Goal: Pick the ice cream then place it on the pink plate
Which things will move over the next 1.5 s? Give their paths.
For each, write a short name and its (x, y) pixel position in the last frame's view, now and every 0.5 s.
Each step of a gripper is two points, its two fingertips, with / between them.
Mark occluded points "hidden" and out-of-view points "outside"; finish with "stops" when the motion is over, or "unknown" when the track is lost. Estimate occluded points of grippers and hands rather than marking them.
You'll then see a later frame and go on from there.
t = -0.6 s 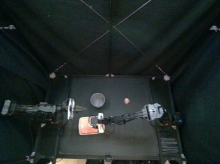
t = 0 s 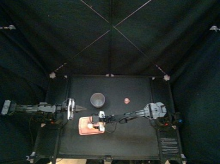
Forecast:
toy ice cream cone: (92, 126) (91, 131) stops
right gripper: (93, 127)/(92, 115) (104, 118)/(104, 109) (122, 117)/(121, 107) (131, 117)/(130, 108)

